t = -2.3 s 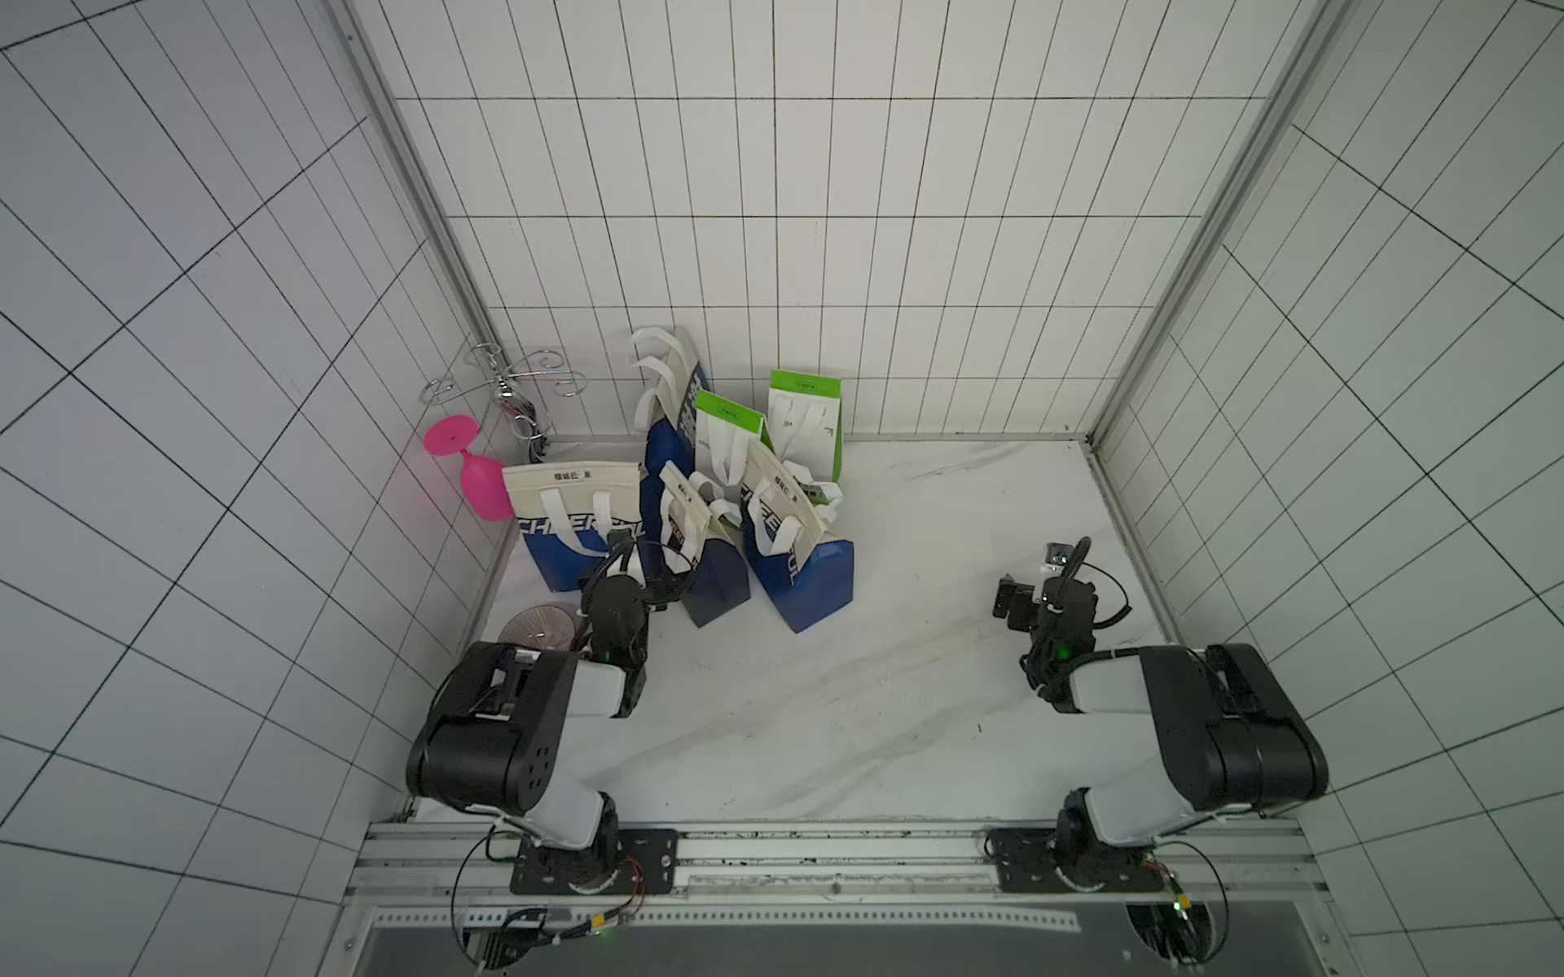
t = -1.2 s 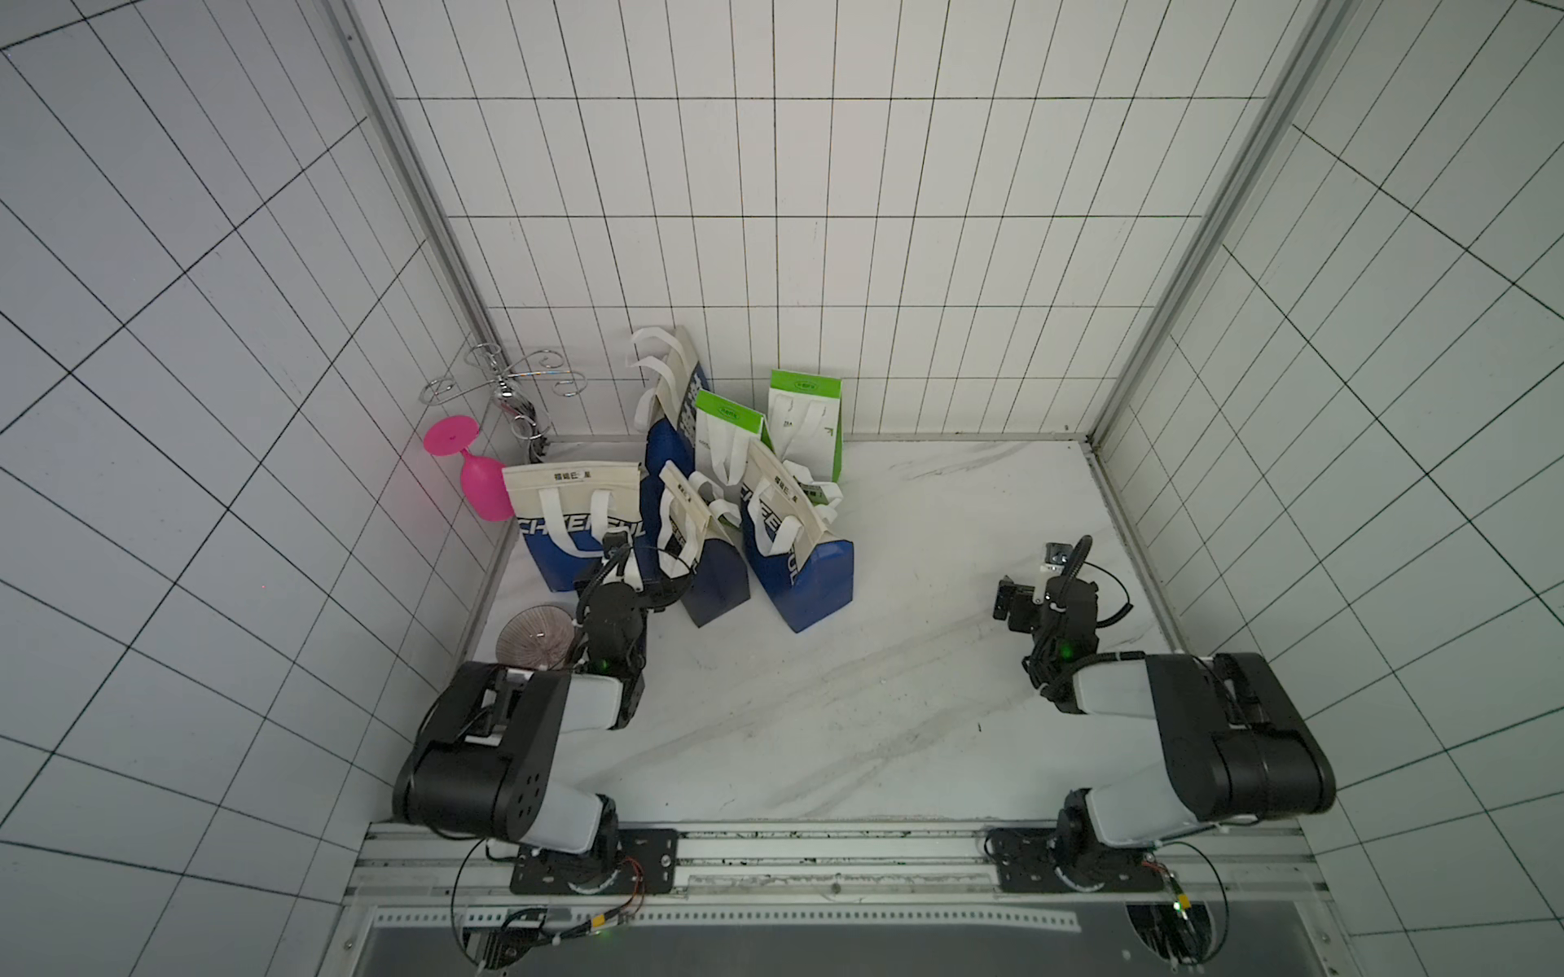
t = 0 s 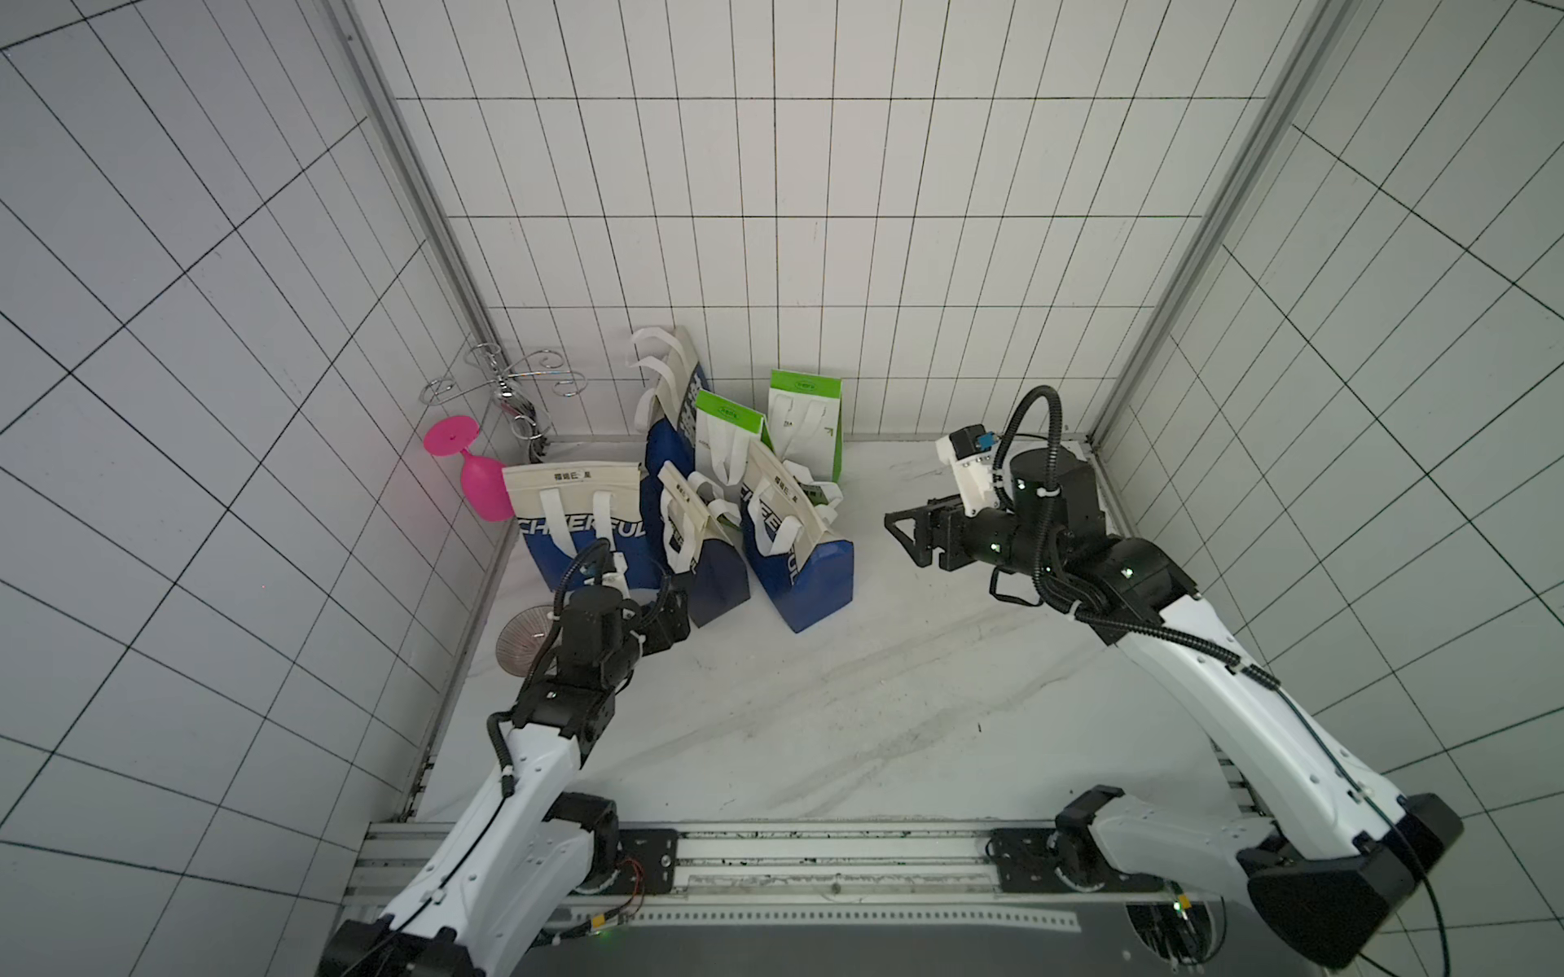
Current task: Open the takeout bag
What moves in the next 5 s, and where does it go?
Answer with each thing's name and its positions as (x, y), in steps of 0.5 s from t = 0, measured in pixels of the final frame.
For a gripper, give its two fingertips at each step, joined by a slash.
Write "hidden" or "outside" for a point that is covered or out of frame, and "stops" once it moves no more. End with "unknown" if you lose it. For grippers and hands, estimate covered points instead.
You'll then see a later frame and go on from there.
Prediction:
blue and white takeout bag: (797, 542) (797, 542) (797, 542) (798, 545) (833, 579) (851, 623) (844, 659) (835, 684) (830, 670) (838, 664) (816, 635)
robot's left gripper: (637, 610)/(686, 595) (687, 633)/(728, 625) (666, 592)/(708, 597) (664, 598)/(707, 604) (668, 593)/(709, 602) (730, 593)/(764, 622) (753, 623)/(781, 656) (771, 650)/(791, 678) (777, 655)/(783, 663) (787, 656)/(788, 656) (770, 631)/(771, 632)
robot's right gripper: (886, 521)/(926, 509) (807, 526)/(845, 506) (798, 503)/(839, 482) (813, 519)/(832, 508) (847, 534)/(847, 534) (899, 626)/(899, 626) (900, 658)/(900, 658) (881, 645)/(881, 645) (879, 615)/(879, 615) (886, 597)/(897, 552) (874, 603)/(888, 557)

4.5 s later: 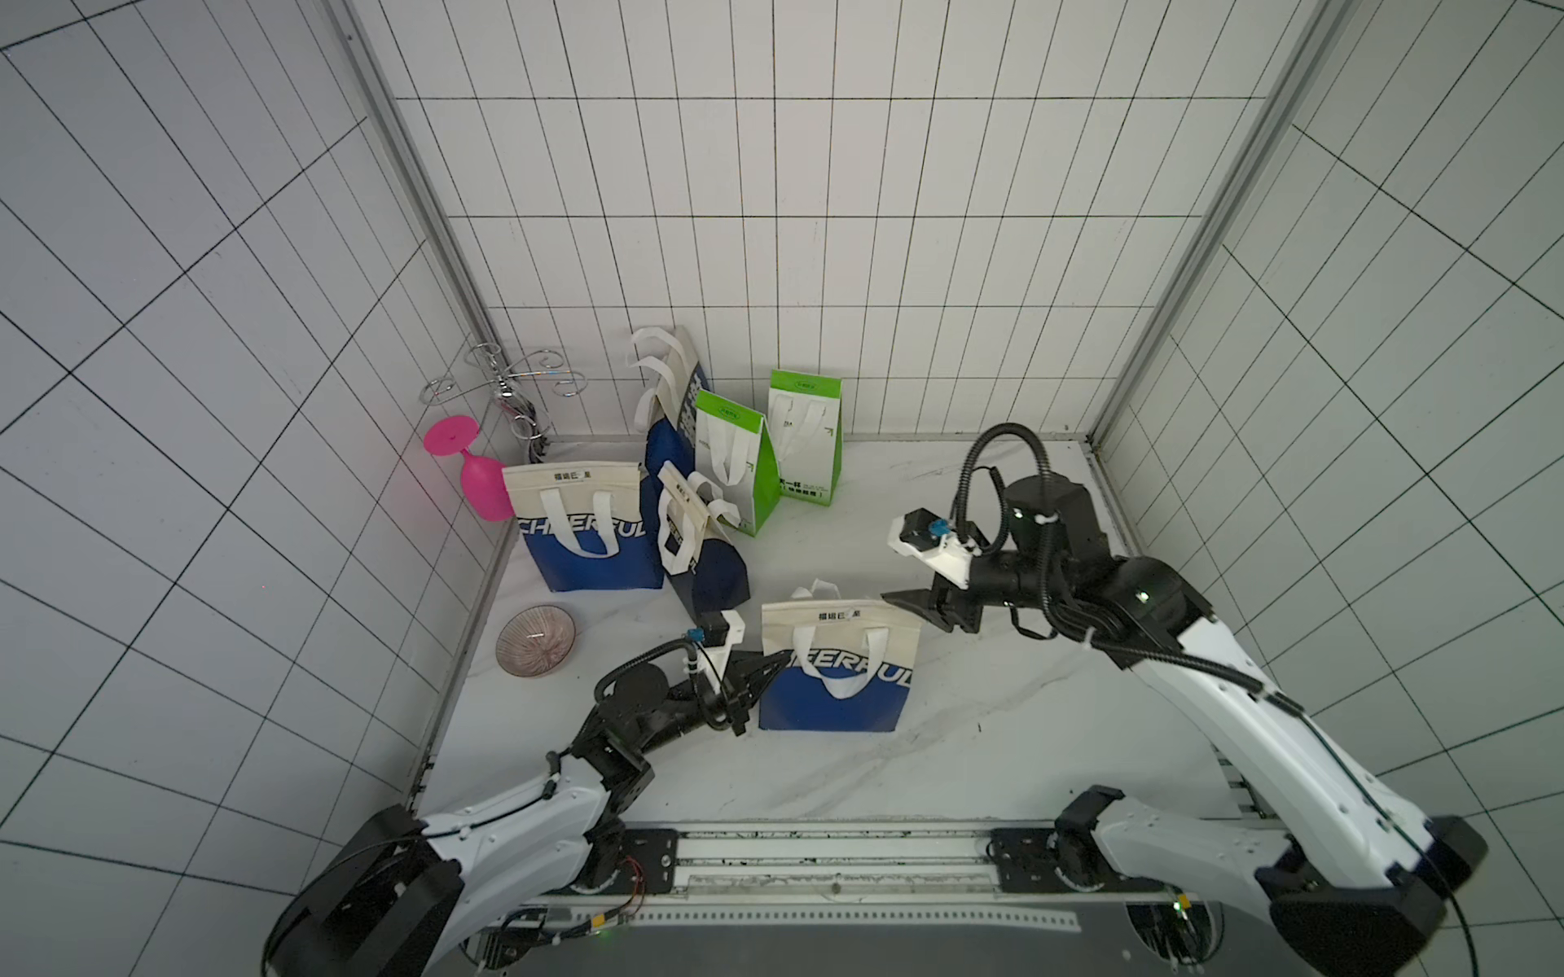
blue and white takeout bag: (838, 664) (816, 635) (824, 623) stops
robot's left gripper: (787, 656)/(788, 656) (770, 631)/(771, 632) (780, 622)/(781, 623) stops
robot's right gripper: (886, 597)/(897, 552) (874, 603)/(888, 557) (821, 616)/(831, 576) (783, 618)/(790, 583) (764, 621)/(769, 593) (759, 599)/(765, 575) (765, 579)/(768, 571) (771, 575)/(771, 575) (780, 567)/(780, 567) (827, 504)/(827, 503) (794, 603)/(795, 568)

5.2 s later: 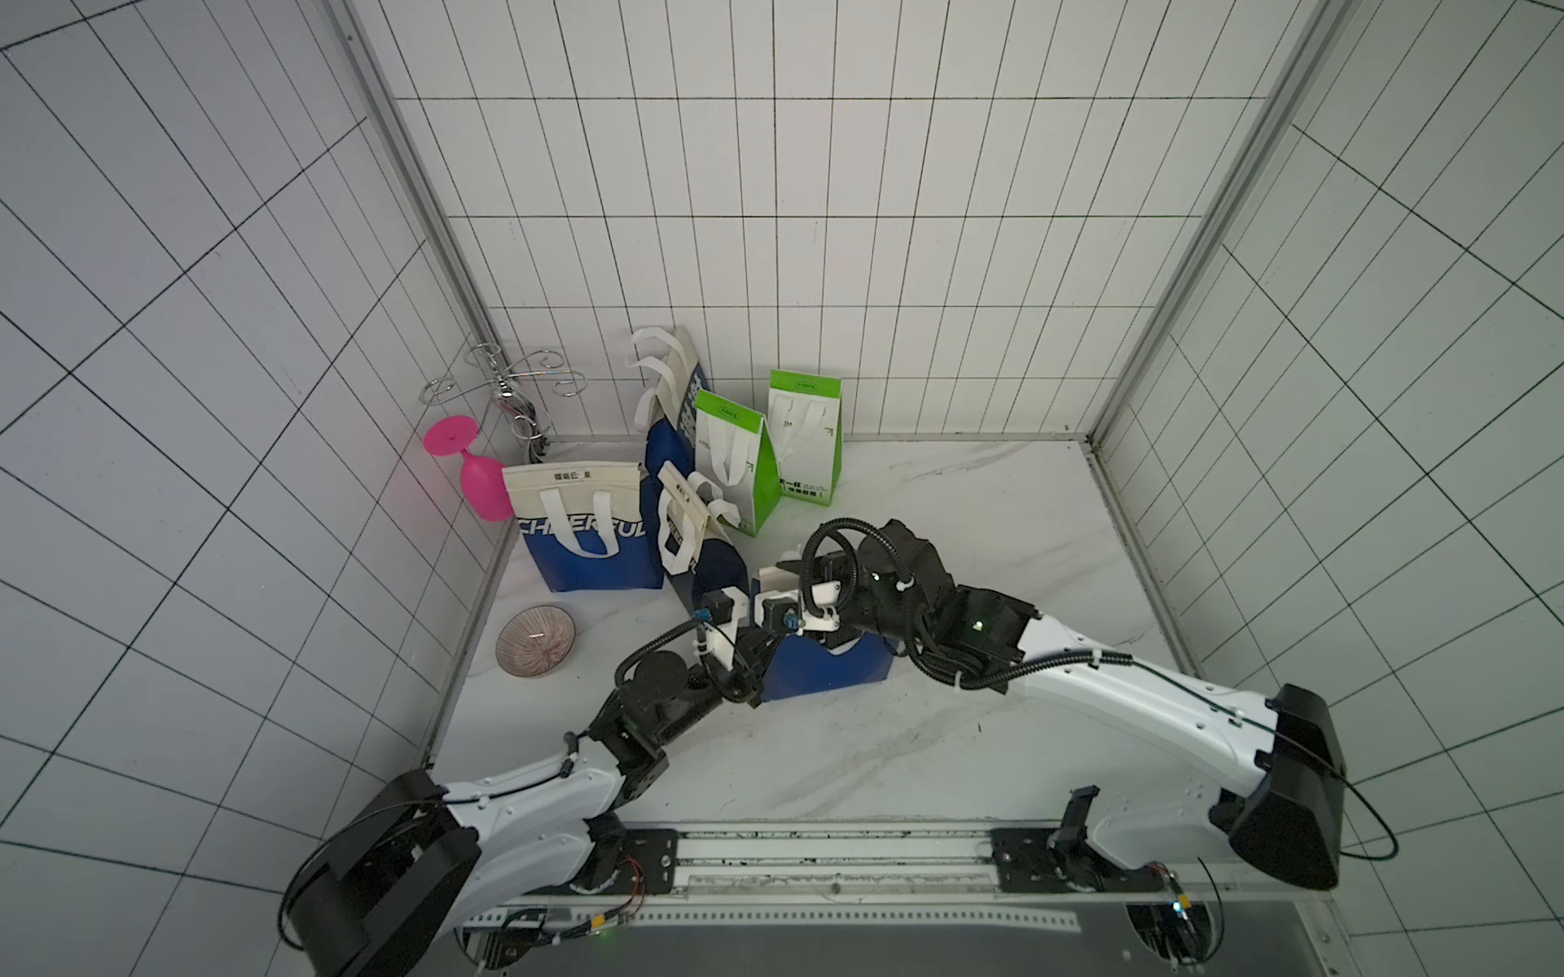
robot's right gripper: (780, 599)/(780, 565) (773, 587)/(773, 559) (767, 574)/(770, 544) (770, 561)/(771, 556) (774, 567)/(777, 551) (778, 565)/(783, 551) (780, 558)/(781, 555) (779, 570)/(783, 559) stops

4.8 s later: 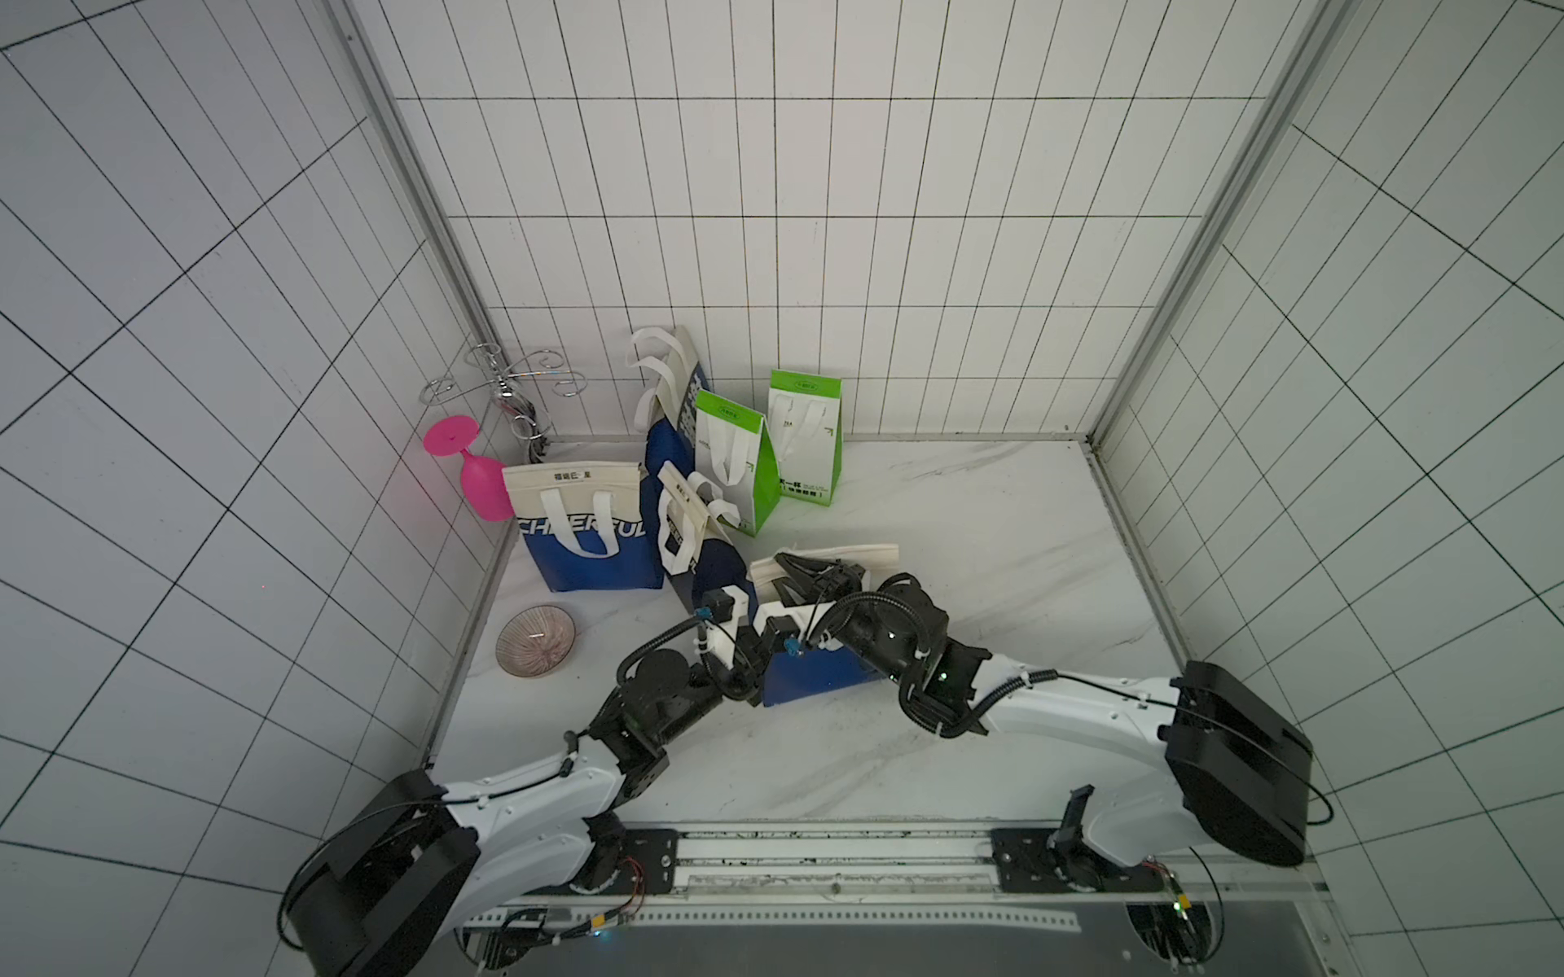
robot's right gripper: (775, 571)/(780, 555) (774, 566)/(775, 564) (774, 575)/(775, 572) (784, 568)/(784, 568) (793, 563)/(793, 563) (793, 549)/(793, 549) (831, 476)/(831, 476) (829, 571)/(834, 546) (793, 605)/(794, 577) (788, 584)/(789, 558) (783, 581)/(784, 556)

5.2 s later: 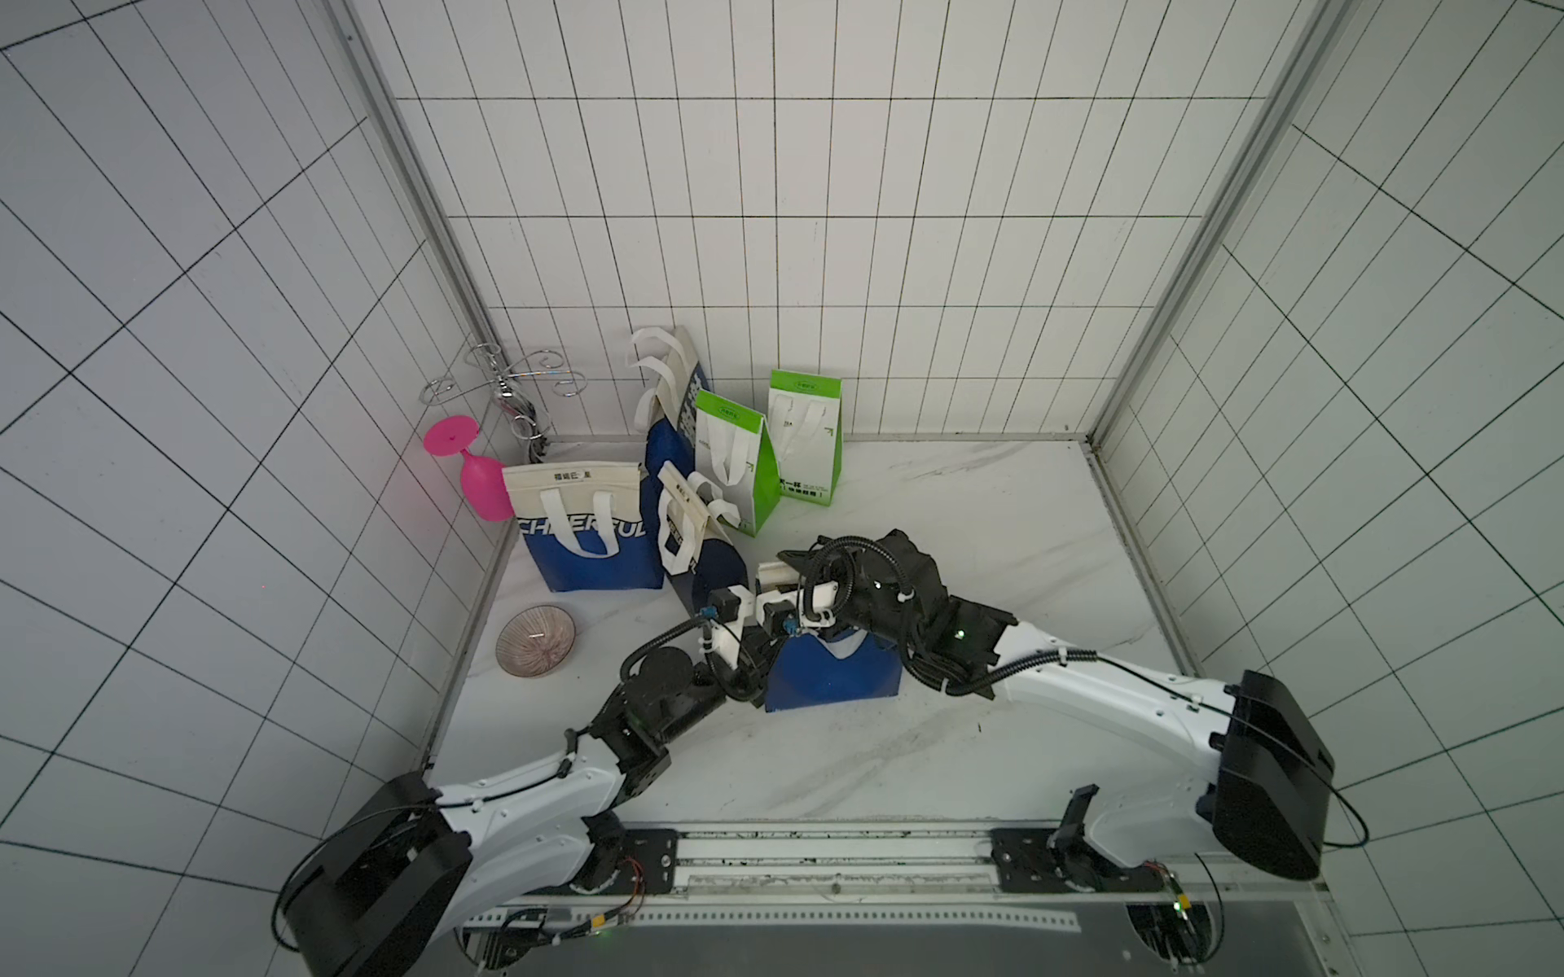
robot's right gripper: (782, 580)/(784, 553) (780, 569)/(782, 549) (784, 569)/(787, 554) (782, 573)/(787, 550) (787, 581)/(792, 563) (793, 597)/(797, 580) (791, 614)/(793, 591) (790, 616)/(791, 593) (787, 614)/(789, 591) (782, 593)/(784, 571) (780, 570)/(782, 557)

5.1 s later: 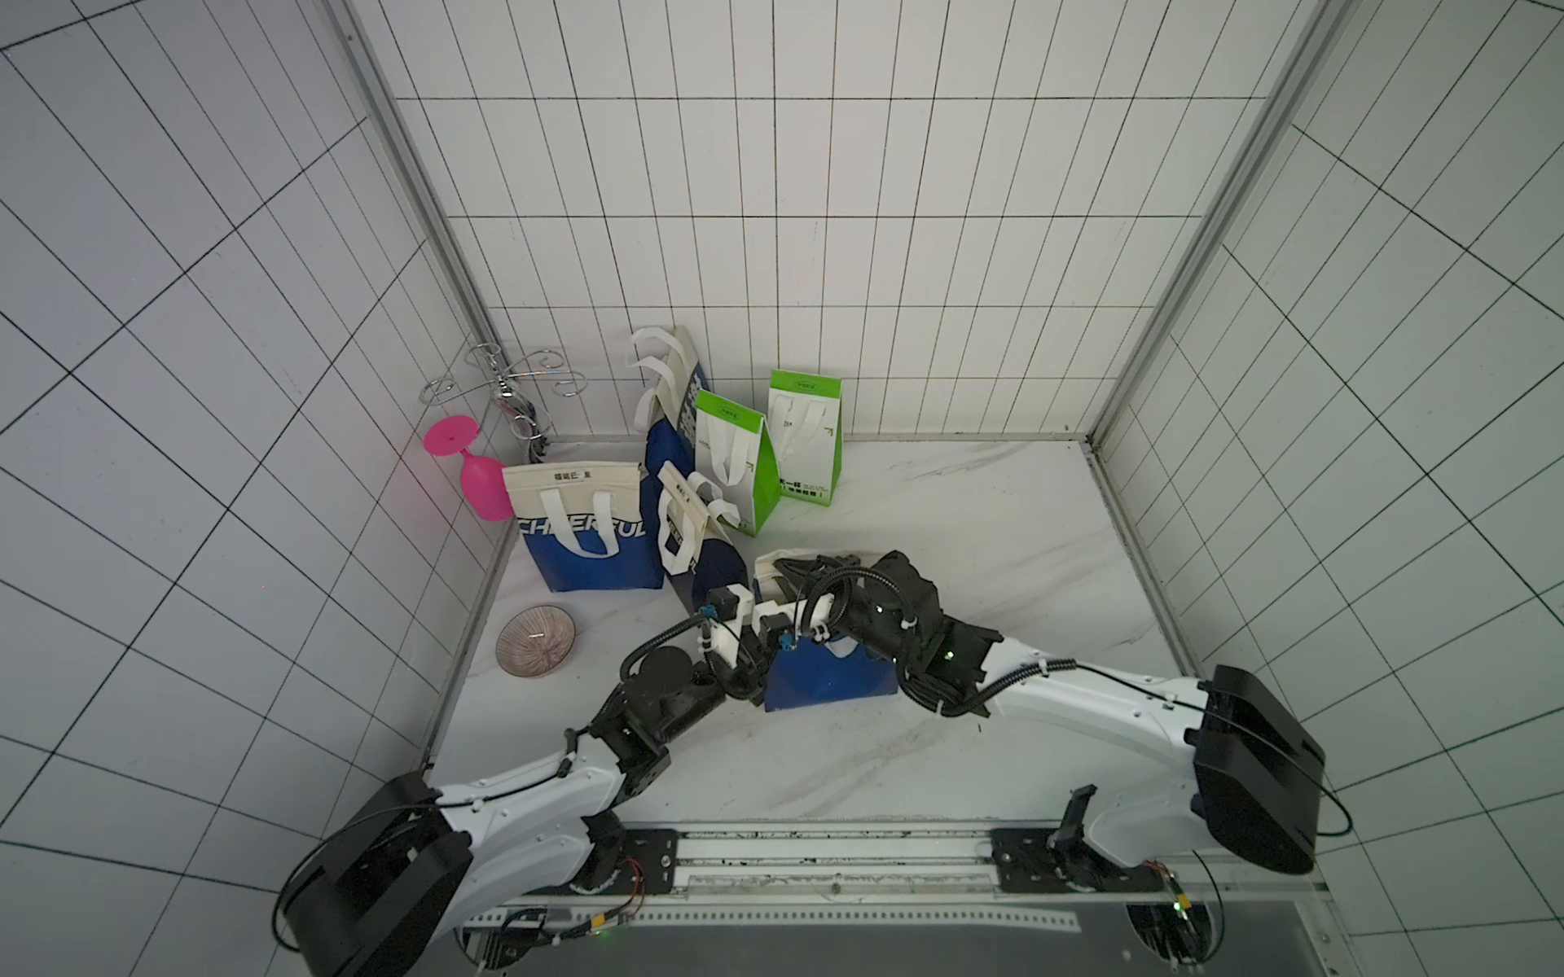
blue and white takeout bag: (828, 630) (824, 627) (820, 624) (817, 617) (812, 605) (807, 595) (825, 607) (830, 613) (827, 623) stops
robot's right gripper: (780, 570)/(781, 560) (777, 558)/(777, 558) (784, 557)/(784, 557) (780, 549)/(780, 549) (773, 529)/(773, 529) (799, 473)/(799, 473) (817, 502)/(817, 502) (824, 514)/(825, 512) (833, 539)/(852, 508) (834, 569)/(847, 544) (838, 551)/(838, 551)

